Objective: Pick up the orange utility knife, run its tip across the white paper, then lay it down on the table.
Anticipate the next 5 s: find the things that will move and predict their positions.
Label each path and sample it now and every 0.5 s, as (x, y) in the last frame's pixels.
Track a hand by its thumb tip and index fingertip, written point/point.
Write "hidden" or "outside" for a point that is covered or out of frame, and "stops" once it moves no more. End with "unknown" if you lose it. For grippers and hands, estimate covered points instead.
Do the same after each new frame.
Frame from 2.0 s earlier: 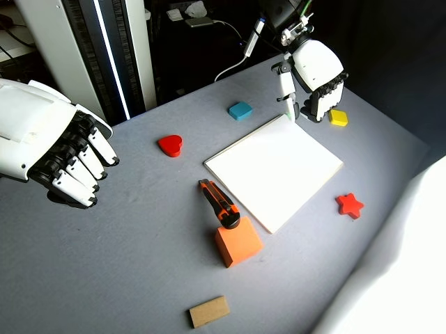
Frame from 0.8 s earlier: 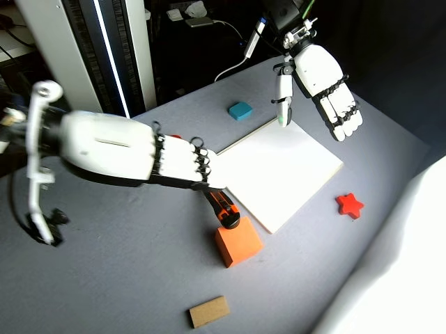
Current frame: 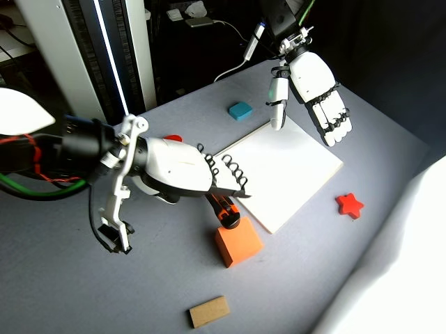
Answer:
orange and black utility knife: (220, 204) (220, 204) (220, 204) (220, 204) (221, 202) hidden hidden hidden (268, 166) (279, 157) (282, 156)
orange cube: (238, 242) (238, 242) (238, 242) (238, 242) (238, 241) (224, 255) (201, 278) stops
left robot hand: (185, 192)/(240, 178) (191, 201)/(241, 191) (203, 204)/(252, 191) (216, 208)/(261, 196) (218, 207)/(260, 194) (218, 211)/(249, 194) (217, 221)/(233, 196) (245, 216)/(258, 192) (272, 193)/(274, 180) (286, 181)/(286, 169) (290, 177)/(289, 167)
right robot hand: (276, 129)/(330, 145) (275, 131)/(329, 148) (275, 131)/(330, 148) (275, 133)/(328, 149) (277, 133)/(329, 149) (276, 134)/(327, 150) (273, 134)/(325, 152) (272, 139)/(327, 157) (275, 141)/(330, 157) (271, 138)/(322, 159) (287, 135)/(339, 160)

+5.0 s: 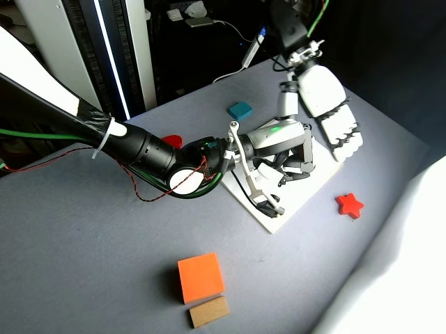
orange and black utility knife: (282, 156) (274, 155) (282, 153) (269, 157) hidden hidden (205, 191) (203, 194) (198, 199) (191, 203) (183, 208)
left robot hand: (290, 177)/(289, 167) (282, 176)/(279, 166) (291, 173)/(289, 162) (279, 177)/(277, 165) (266, 189)/(268, 174) (252, 203)/(260, 184) (216, 207)/(230, 184) (199, 200)/(225, 189) (181, 183)/(208, 191) (153, 165)/(171, 187) (124, 146)/(134, 183)
right robot hand: (287, 135)/(339, 160) (320, 141)/(372, 154) (328, 143)/(380, 153) (330, 142)/(383, 152) (331, 142)/(383, 152) (330, 142)/(383, 152) (327, 143)/(380, 154) (299, 149)/(351, 167) (275, 151)/(322, 172) (263, 149)/(303, 167) (251, 146)/(285, 162)

